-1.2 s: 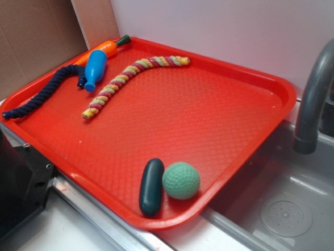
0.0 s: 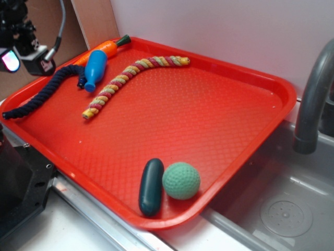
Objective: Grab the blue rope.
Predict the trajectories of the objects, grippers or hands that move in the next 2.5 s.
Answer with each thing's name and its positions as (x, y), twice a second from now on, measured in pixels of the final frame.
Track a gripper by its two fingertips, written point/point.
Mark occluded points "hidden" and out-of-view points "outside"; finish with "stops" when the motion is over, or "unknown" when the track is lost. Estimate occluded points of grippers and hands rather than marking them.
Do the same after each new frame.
dark blue rope: (51, 88) (51, 88) (51, 88) (53, 89) (55, 91) (49, 78)
blue plastic bottle: (95, 70) (95, 70) (95, 70) (96, 69) (100, 68) (106, 67)
robot's right gripper: (21, 73)/(50, 76) (22, 90)/(46, 97) (27, 105)/(49, 115) (43, 109)/(59, 118) (44, 112)/(54, 116) (41, 56)/(57, 56)

